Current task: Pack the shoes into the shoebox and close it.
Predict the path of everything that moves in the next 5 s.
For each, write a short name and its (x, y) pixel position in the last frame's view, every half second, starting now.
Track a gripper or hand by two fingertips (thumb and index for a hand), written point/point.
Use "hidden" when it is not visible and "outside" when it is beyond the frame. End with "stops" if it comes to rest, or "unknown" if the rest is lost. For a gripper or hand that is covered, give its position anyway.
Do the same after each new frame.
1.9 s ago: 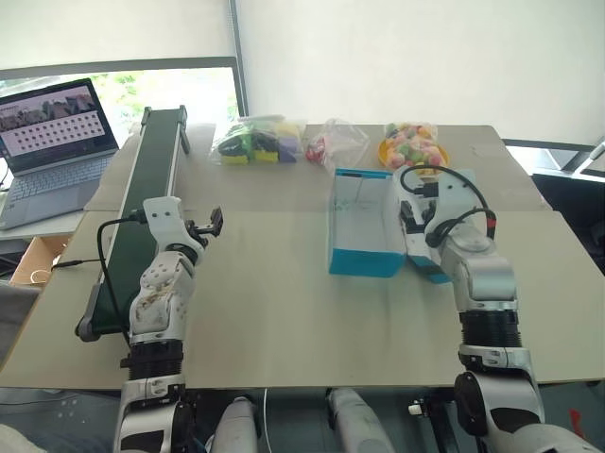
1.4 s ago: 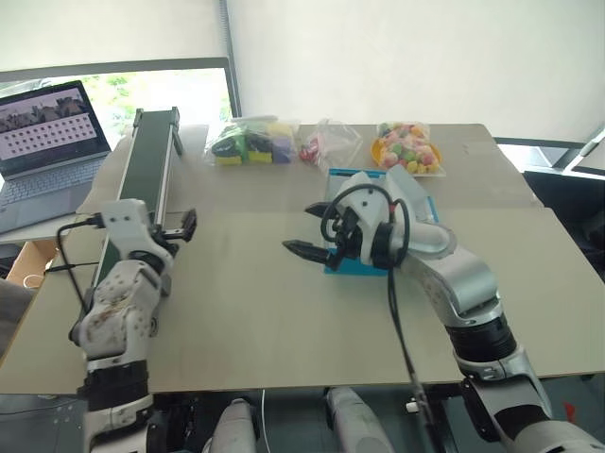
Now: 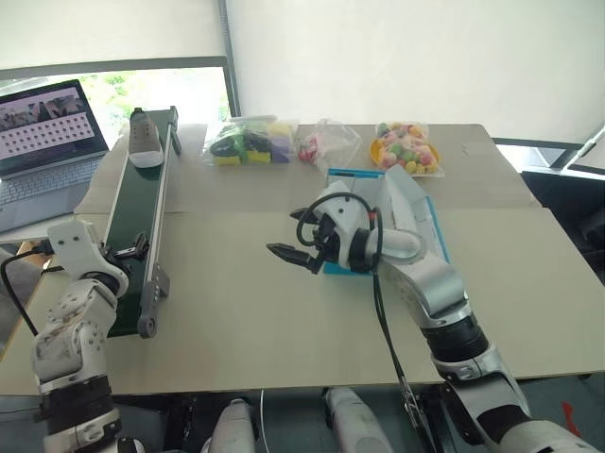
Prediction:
grey shoe with white sole: (145, 140) (140, 165) (132, 198) (138, 210) (168, 198) (261, 171) (280, 167) (277, 177) (277, 179) (279, 181) (281, 183)
left gripper: (69, 236)/(145, 232) (69, 233)/(143, 230) (87, 234)/(149, 233) (109, 236)/(157, 235) (143, 227)/(185, 226) (246, 210)/(271, 208) (268, 212)/(293, 211) (264, 217)/(288, 217) (264, 219)/(288, 219) (266, 221)/(290, 220) (268, 222)/(292, 221)
right gripper: (266, 245)/(289, 214) (264, 244)/(287, 213) (263, 241)/(287, 210) (264, 235)/(289, 206) (268, 223)/(289, 201) (284, 176)/(293, 189) (297, 167)/(313, 197) (314, 174)/(328, 202) (294, 176)/(309, 203) (289, 173)/(303, 200) (288, 173)/(300, 191)

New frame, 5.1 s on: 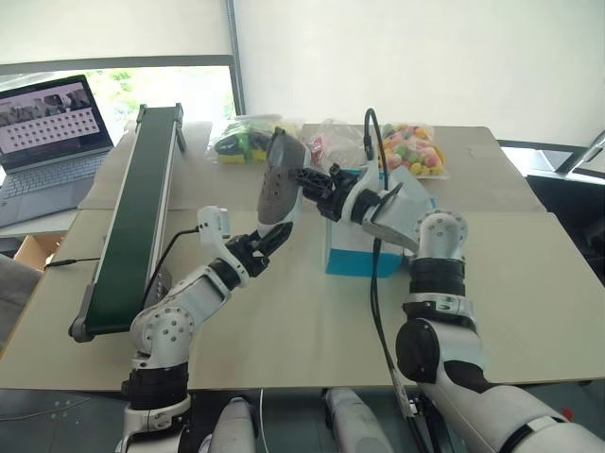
grey shoe with white sole: (282, 183) (299, 165) (341, 160) (376, 211) (387, 233) (384, 238) hidden hidden hidden (383, 236) (383, 236)
grey shoe with white sole: hidden hidden hidden hidden hidden (133, 98) (164, 124) (157, 151) (149, 180) (142, 209) (160, 206)
blue shoebox with hinged lid: (387, 224) (389, 224) (395, 227) (403, 230) (399, 233) stops
left gripper: (268, 223)/(293, 222) (271, 225)/(298, 228) (279, 224)/(310, 240) (290, 215)/(315, 246) (284, 203)/(310, 238) (144, 200)/(214, 198) (102, 217)/(172, 213) (99, 227)/(169, 224) (96, 235)/(166, 233) (93, 243)/(163, 242) (130, 228)/(178, 226)
right gripper: (289, 174)/(301, 187) (310, 157)/(319, 171) (349, 152)/(357, 165) (375, 202)/(383, 212) (378, 200)/(389, 206) (314, 208)/(338, 183) (279, 250)/(302, 226) (272, 259)/(295, 231) (268, 269)/(288, 238) (263, 279)/(282, 245) (266, 257)/(281, 235)
human hand on the left: outside outside outside outside outside (132, 113)/(147, 104) (106, 118)/(115, 106) outside outside outside outside

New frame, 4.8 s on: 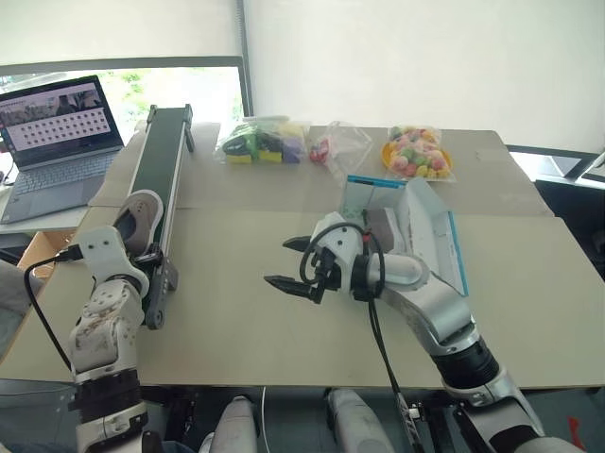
grey shoe with white sole: (138, 226) (193, 176) (251, 165) (273, 179) (273, 186) (275, 187) (277, 185) (279, 182) (381, 153) (371, 218) (365, 232)
left gripper: (102, 245)/(157, 243) (172, 202)/(209, 200) (235, 194)/(263, 194) (255, 205)/(281, 207) (255, 209)/(280, 212) (257, 210)/(282, 213) (259, 210)/(285, 213) (262, 210)/(287, 212) (266, 226)/(298, 244) (296, 233)/(319, 266) (302, 236)/(325, 274)
right gripper: (264, 277)/(283, 243) (269, 226)/(279, 221) (294, 177)/(304, 196) (295, 152)/(309, 181) (289, 160)/(304, 187) (295, 172)/(310, 196) (289, 169)/(303, 190) (282, 166)/(296, 183) (384, 140)/(393, 157) (369, 209)/(379, 216) (360, 196)/(372, 199)

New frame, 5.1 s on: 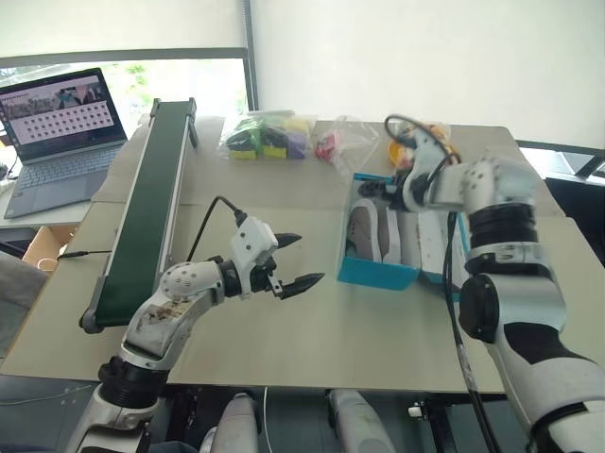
grey shoe with white sole: (389, 235) (393, 237) (389, 238) (393, 237) (406, 232) (404, 211) (380, 211) (382, 213) (382, 213) (379, 212) (366, 209)
grey shoe with white sole: (364, 232) (371, 234) (365, 235) (369, 235) (383, 233) (383, 220) (358, 213) (359, 213) (359, 213) (356, 212) (346, 212)
blue shoebox with hinged lid: (406, 236) (411, 238) (406, 239) (409, 238) (414, 231) (421, 205) (401, 195) (396, 210) (394, 213) (392, 213) (380, 210)
white handheld controller: hidden hidden hidden hidden (40, 304) hidden hidden hidden (24, 307) (91, 275) (111, 274)
left gripper: (302, 237)/(325, 275) (306, 237)/(329, 272) (330, 242)/(349, 278) (330, 241)/(348, 277) (327, 240)/(346, 277) (320, 239)/(339, 276) (316, 236)/(337, 272) (311, 235)/(333, 270) (310, 236)/(333, 270) (309, 234)/(332, 269) (306, 232)/(329, 267)
right gripper: (358, 190)/(371, 192) (382, 243)/(393, 246) (416, 307)/(425, 313) (424, 271)/(432, 274) (458, 246)/(465, 250) (467, 216)/(475, 217) (405, 177)/(412, 181) (382, 192)/(388, 197) (406, 255)/(416, 249) (420, 247)/(430, 245) (425, 243)/(433, 241)
human hand on the left: outside outside outside outside (102, 392)/(5, 326) (58, 332)/(0, 307) outside outside (72, 283)/(9, 283) (191, 297)/(57, 265) (212, 311)/(99, 242)

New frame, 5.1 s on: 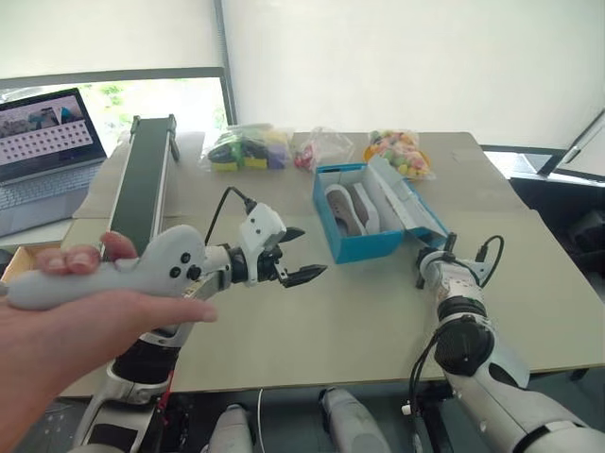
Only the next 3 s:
grey shoe with white sole: (364, 209) (364, 209) (365, 203) (374, 200) hidden hidden hidden
grey shoe with white sole: (344, 211) (344, 211) (345, 208) (354, 205) hidden hidden hidden
blue shoebox with hinged lid: (377, 210) (377, 210) (388, 199) (381, 189) (374, 203) (379, 207) (382, 207)
white handheld controller: (115, 274) (121, 245) (71, 208) (3, 127) hidden hidden hidden
left gripper: (305, 232)/(328, 267) (303, 227)/(325, 262) (304, 230)/(326, 265) (304, 231)/(326, 265) (303, 232)/(326, 266) (285, 225)/(313, 252) (263, 215)/(295, 234)
right gripper: (425, 243)/(434, 241) (425, 243)/(434, 241) (430, 216)/(440, 215) (434, 168)/(441, 169) (363, 176)/(369, 176) (371, 184)/(377, 180) (385, 188)/(390, 182)
human hand on the left: (216, 314)/(107, 237) (227, 275)/(104, 210) (191, 263)/(34, 193) (86, 192)/(3, 137) (34, 191)/(18, 120) (32, 184)/(31, 125) outside

